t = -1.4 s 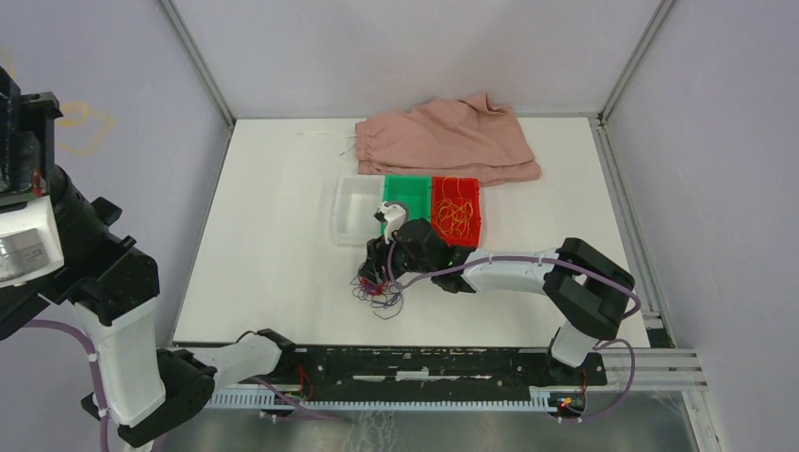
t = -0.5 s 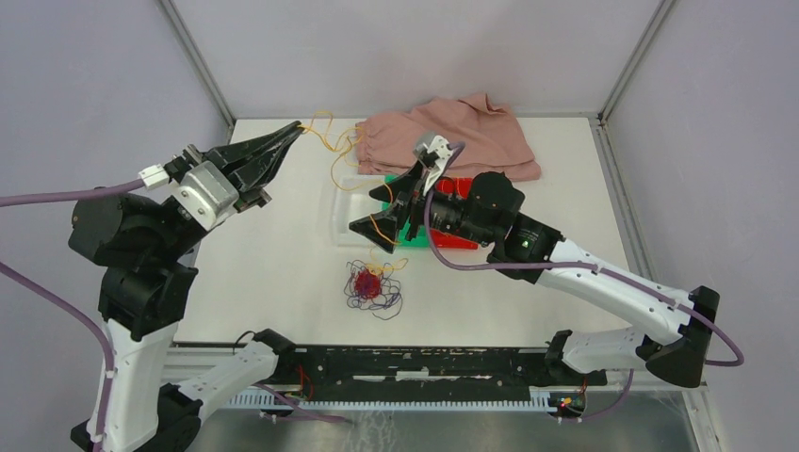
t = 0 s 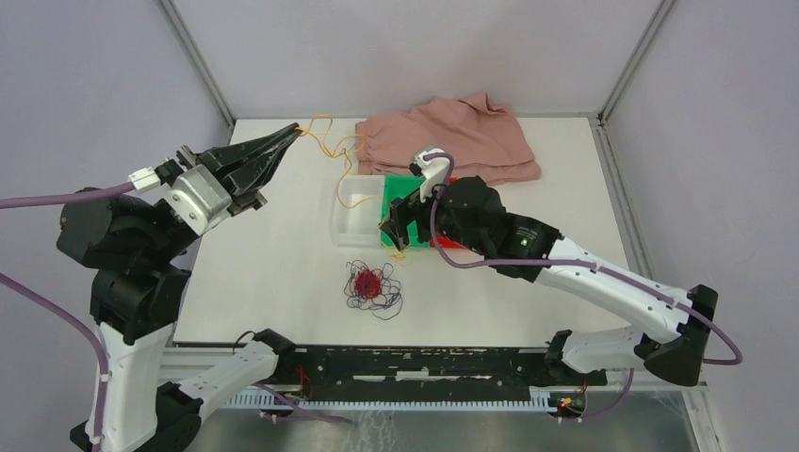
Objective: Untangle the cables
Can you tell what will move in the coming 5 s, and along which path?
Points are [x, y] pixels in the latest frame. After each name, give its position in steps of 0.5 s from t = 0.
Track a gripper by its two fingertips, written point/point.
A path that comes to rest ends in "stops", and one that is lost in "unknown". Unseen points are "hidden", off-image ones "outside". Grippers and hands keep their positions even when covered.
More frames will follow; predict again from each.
yellow cable: [350, 179] [349, 198] [349, 218] [354, 225] [359, 222] [354, 230] [378, 227] [433, 217] [455, 214] stops
robot's left gripper: [304, 124]/[304, 124] [305, 133]/[305, 133] [325, 167]/[325, 167] [328, 173]/[328, 173] [330, 171]/[330, 171] [327, 168]/[327, 168] [326, 171]/[326, 171] [347, 194]/[361, 238] [330, 203]/[345, 250] [327, 206]/[343, 253] [324, 208]/[341, 254]
robot's right gripper: [381, 222]/[411, 199] [415, 203]/[452, 187] [412, 177]/[448, 172] [362, 230]/[372, 202] [344, 242]/[349, 220] [333, 255]/[337, 237] [353, 226]/[353, 226] [413, 169]/[413, 169] [445, 167]/[445, 167] [452, 165]/[452, 165] [441, 179]/[441, 179]

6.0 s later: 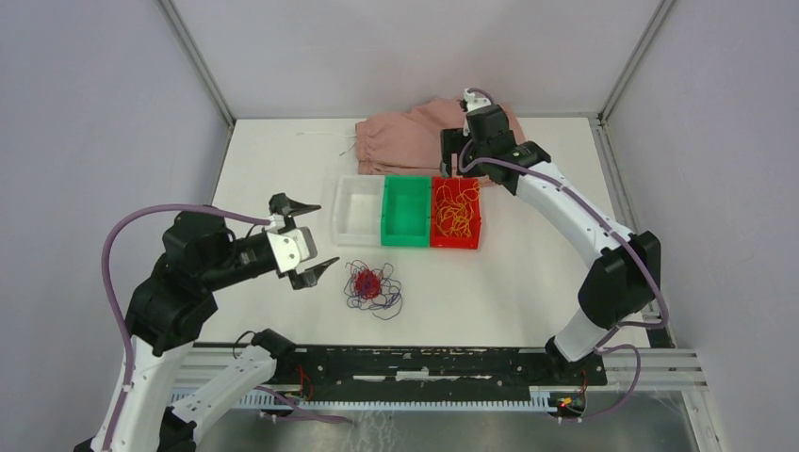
robot's left gripper: [323, 209]/[340, 255] [322, 209]/[339, 255] [321, 208]/[338, 254] [320, 206]/[338, 252] [320, 210]/[339, 255] [323, 215]/[342, 255] [324, 232]/[342, 270] [328, 237]/[344, 276] stops
robot's right gripper: [444, 167]/[475, 164] [472, 179]/[490, 179] [470, 186]/[470, 186] [453, 202]/[453, 202] [448, 187]/[470, 184] [430, 207]/[455, 201] [393, 280]/[409, 270] [396, 310]/[402, 307] [398, 291]/[398, 291] [389, 285]/[402, 277] [393, 293]/[395, 293]

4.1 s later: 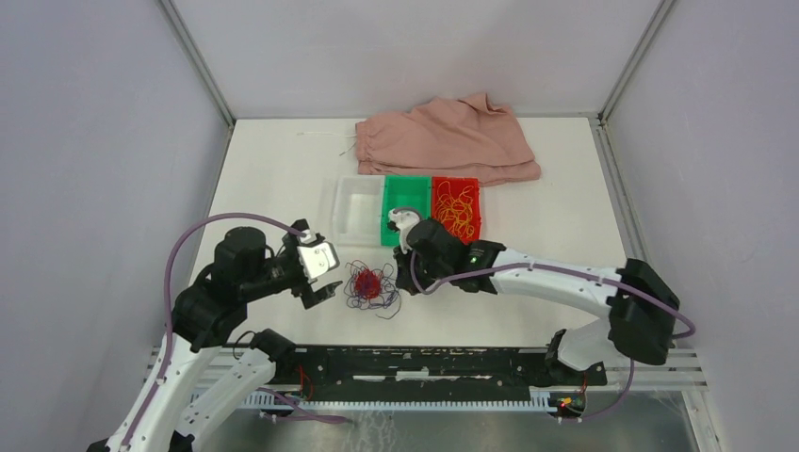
dark purple cable: [373, 288] [372, 288] [371, 287] [369, 284] [365, 275] [359, 273] [356, 251] [351, 190] [355, 198] [356, 215] [356, 215]
robot's left gripper: [326, 241]/[343, 280] [329, 240]/[345, 281] [329, 241]/[345, 281] [329, 243]/[344, 283] [334, 239]/[348, 278] [343, 256]/[347, 270] [333, 242]/[346, 278] [302, 240]/[327, 278] [297, 247]/[322, 285] [306, 249]/[328, 287] [310, 253]/[329, 291]
robot's right gripper: [397, 283]/[397, 283] [393, 294]/[406, 287] [394, 292]/[394, 292] [395, 271]/[395, 271] [374, 258]/[374, 258] [361, 258]/[361, 258] [364, 222]/[364, 222] [356, 162]/[356, 162] [352, 189]/[365, 181] [365, 216]/[384, 202] [369, 272]/[382, 259]

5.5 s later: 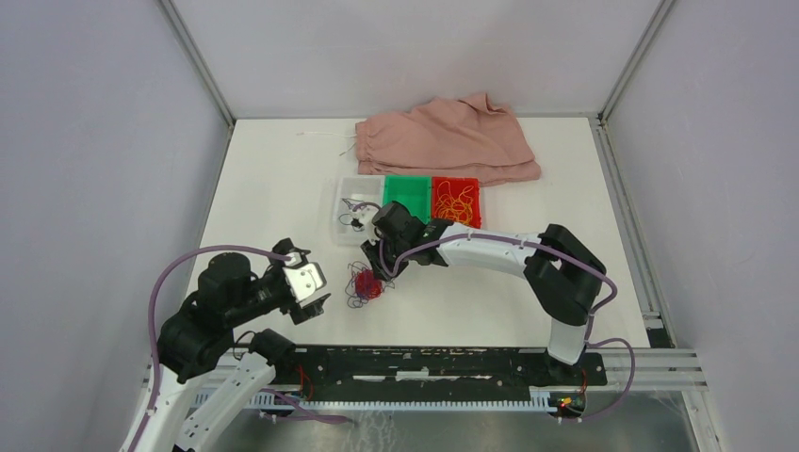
dark purple cable: [370, 281] [366, 280] [357, 279] [345, 279] [341, 271] [339, 255] [331, 252] stops
dark purple cable: [363, 285] [360, 285] [355, 290] [347, 294] [342, 287] [341, 278] [332, 280] [327, 283] [330, 283] stops
red cable: [368, 285] [366, 283] [362, 295] [348, 304] [338, 295] [340, 287] [337, 290] [336, 295] [339, 294] [342, 290] [339, 287]
robot's left gripper: [312, 253]/[330, 292] [318, 259]/[334, 298] [326, 249]/[344, 288] [341, 245]/[356, 282] [352, 266]/[352, 266] [349, 260]/[349, 260] [350, 256]/[350, 256] [348, 249]/[348, 249] stops
robot's right gripper: [376, 276]/[380, 272] [373, 266]/[373, 266] [356, 257]/[356, 257] [323, 238]/[323, 238] [329, 247]/[335, 237] [369, 263]/[387, 241] [337, 267]/[354, 244] [328, 259]/[345, 241] [332, 261]/[349, 242] [326, 249]/[346, 234] [349, 258]/[370, 244]

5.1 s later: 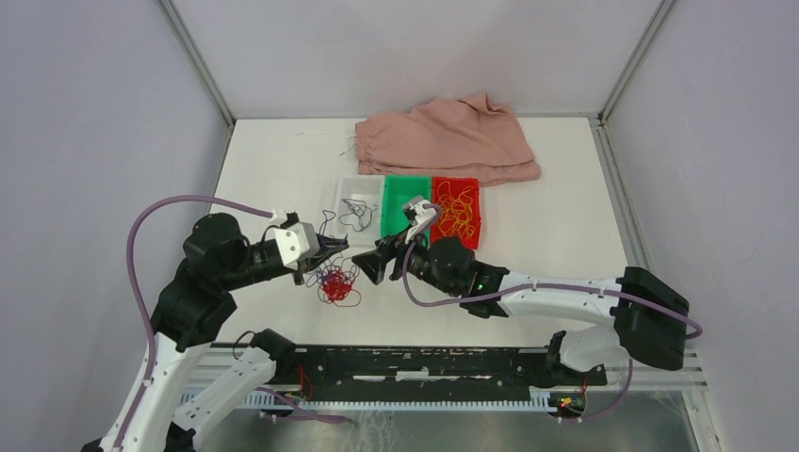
dark purple cable: [328, 247] [327, 247] [327, 241] [325, 237] [325, 229] [318, 216] [316, 213] [334, 213] [359, 211] stops
dark purple cable: [331, 276] [330, 282] [330, 270] [327, 265] [325, 262] [317, 271] [312, 280] stops
robot's left gripper: [350, 243]/[350, 243] [351, 242]/[351, 242] [350, 238]/[350, 238] [349, 235]/[349, 235] [354, 232]/[354, 232] [351, 205]/[351, 205] [338, 180]/[338, 180] [369, 205]/[369, 205] [386, 174]/[386, 174] [371, 167]/[371, 167] [357, 188]/[363, 195]
robot's right gripper: [353, 257]/[375, 242] [339, 267]/[356, 245] [330, 270]/[348, 249] [329, 260]/[347, 241] [322, 257]/[336, 244] [341, 269]/[352, 261] [364, 277]/[379, 267] [402, 222]/[426, 215] [437, 226]/[460, 221] [443, 227]/[466, 222] [446, 226]/[469, 222]

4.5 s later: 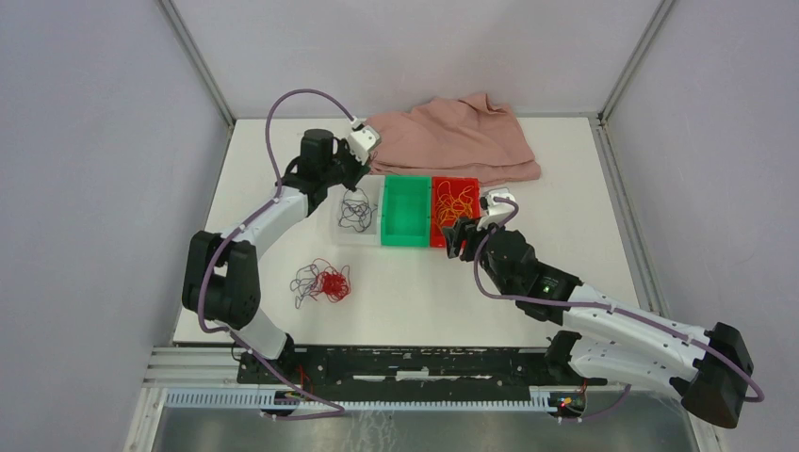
robot's left gripper: [370, 169]/[370, 169] [356, 187]/[363, 196] [350, 184]/[359, 194] [366, 151]/[381, 160] [372, 165]/[376, 167] [367, 161]/[367, 161] [367, 188]/[367, 188] [358, 185]/[370, 190] [351, 171]/[373, 181] [330, 198]/[345, 214] [308, 275]/[313, 295]

